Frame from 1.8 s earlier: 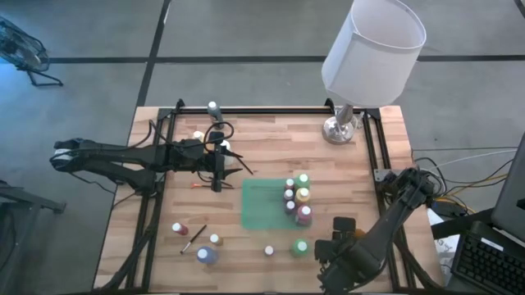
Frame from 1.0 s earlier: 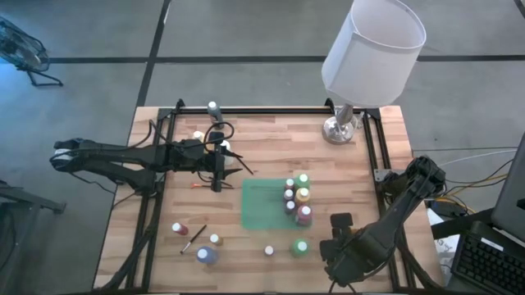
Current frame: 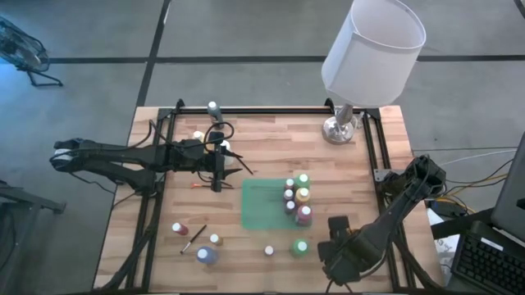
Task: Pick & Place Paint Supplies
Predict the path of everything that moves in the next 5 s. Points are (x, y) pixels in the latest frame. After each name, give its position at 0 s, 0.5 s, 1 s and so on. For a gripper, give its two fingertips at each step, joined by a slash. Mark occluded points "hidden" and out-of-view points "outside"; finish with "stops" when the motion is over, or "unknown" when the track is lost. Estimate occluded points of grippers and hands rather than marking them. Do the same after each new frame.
robot's right gripper: (335, 254)/(333, 242) (335, 254)/(333, 240) (325, 247)/(324, 233) (322, 213)/(323, 202) (326, 200)/(330, 190) (330, 208)/(338, 199) (329, 213)/(339, 206) (331, 225)/(340, 217) (325, 228)/(334, 219) stops

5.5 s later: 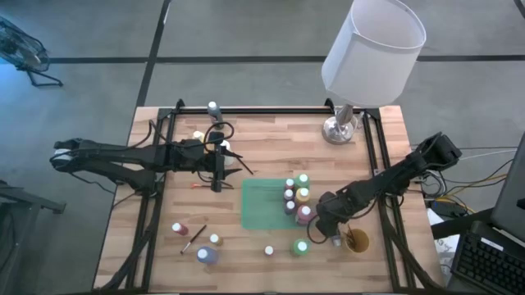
small purple paint bottle: (333, 232) (333, 229) (332, 226) (336, 211) hidden hidden (331, 184) (314, 183) (301, 189) (295, 189) (294, 188)
robot's left gripper: (242, 156)/(242, 168) (242, 156)/(242, 168) (242, 156)/(242, 168) (242, 156)/(242, 168) (242, 156)/(242, 167) (243, 155)/(242, 167) (245, 158)/(245, 170) (266, 174)/(262, 189) (283, 173)/(278, 194) (294, 176)/(288, 199) (299, 180)/(292, 203)
robot's right gripper: (327, 229)/(337, 221) (329, 227)/(336, 221) (324, 219)/(329, 216) (329, 205)/(333, 202) (325, 191)/(329, 188) (326, 185)/(329, 181) (322, 180)/(323, 175) (308, 186)/(308, 178) (297, 192)/(297, 183) (289, 191)/(290, 182) (289, 191)/(289, 182)

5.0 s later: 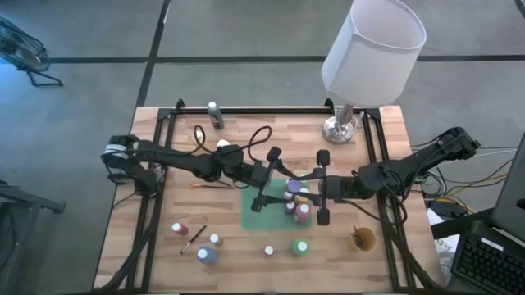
small purple paint bottle: (294, 188) (294, 188) (293, 189) (292, 190) (290, 190) (283, 198) (270, 217) (266, 226) (274, 218) (279, 212) (281, 206)
robot's left gripper: (299, 180)/(292, 203) (301, 182)/(293, 204) (307, 185)/(299, 204) (305, 190)/(301, 199) (303, 191)/(300, 199) (293, 192)/(289, 201) (274, 203)/(270, 209) (271, 235)/(267, 235) (284, 224)/(280, 219) (290, 217)/(286, 211) (292, 214)/(288, 209)
robot's right gripper: (289, 191)/(289, 182) (289, 190)/(289, 181) (289, 191)/(289, 182) (289, 191)/(289, 183) (290, 194)/(290, 182) (303, 195)/(302, 177) (306, 195)/(307, 181) (301, 189)/(303, 175) (299, 200)/(298, 187) (299, 203)/(297, 188) (287, 205)/(285, 191)

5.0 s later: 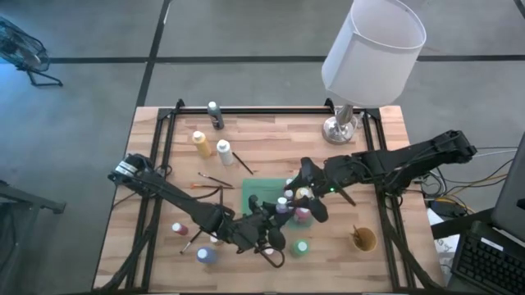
small purple paint bottle: (281, 206) (281, 207) (281, 208) (281, 208) (282, 206) (285, 201) (289, 200) (289, 195) (290, 204) (286, 205) (284, 206)
robot's left gripper: (292, 214)/(288, 209) (292, 213)/(287, 208) (292, 213)/(287, 208) (292, 213)/(287, 207) (294, 212)/(285, 208) (292, 210)/(283, 209) (290, 219)/(282, 218) (268, 195)/(266, 208) (253, 173)/(257, 191) (257, 184)/(258, 202) (275, 193)/(275, 213)
robot's right gripper: (287, 205)/(285, 191) (280, 213)/(278, 197) (279, 209)/(278, 199) (279, 207)/(279, 201) (281, 205)/(280, 198) (284, 199)/(283, 192) (286, 196)/(286, 190) (286, 194)/(287, 188) (289, 199)/(291, 192) (285, 202)/(287, 195) (283, 206)/(285, 198)

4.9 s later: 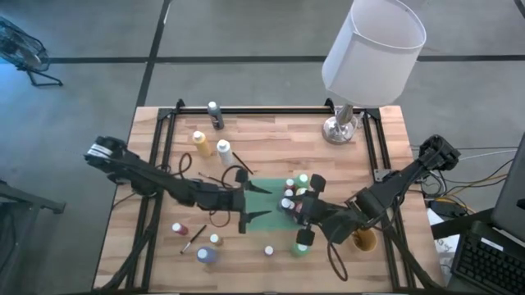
small purple paint bottle: (284, 206) (284, 206) (284, 206) (284, 206) (284, 206) (280, 204) (271, 202) stops
robot's left gripper: (272, 193)/(272, 211) (284, 191)/(285, 215) (290, 195)/(291, 218) (290, 197)/(291, 212) (290, 200)/(291, 209) (286, 200)/(286, 209) (267, 198)/(267, 207) stops
robot's right gripper: (283, 206)/(285, 198) (283, 206)/(285, 198) (283, 206)/(285, 198) (282, 206)/(284, 198) (283, 206)/(284, 198) (285, 210)/(288, 197) (291, 209)/(292, 191) (281, 201)/(282, 183) (274, 204)/(274, 187) (270, 208)/(270, 191) (269, 205)/(269, 192)

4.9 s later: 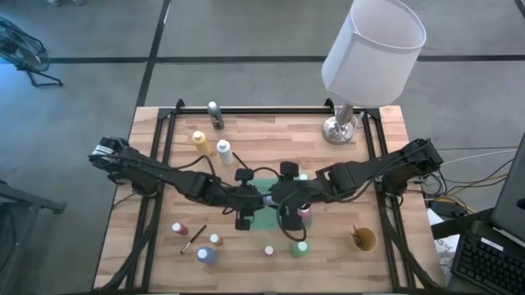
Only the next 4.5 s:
small purple paint bottle: (268, 200) (268, 200) (269, 200) (270, 199) (273, 201) (279, 204) hidden hidden hidden hidden
robot's left gripper: (264, 197)/(264, 206) (264, 197)/(264, 206) (264, 197)/(264, 206) (264, 196)/(264, 206) (260, 187)/(259, 204) (250, 174)/(252, 191) (248, 170)/(251, 187) stops
robot's right gripper: (269, 205)/(269, 192) (270, 204)/(269, 197) (270, 204)/(270, 196) (271, 204)/(270, 196) (278, 201)/(278, 194) (285, 209)/(285, 202) (285, 215)/(286, 208) (287, 221)/(287, 214) stops

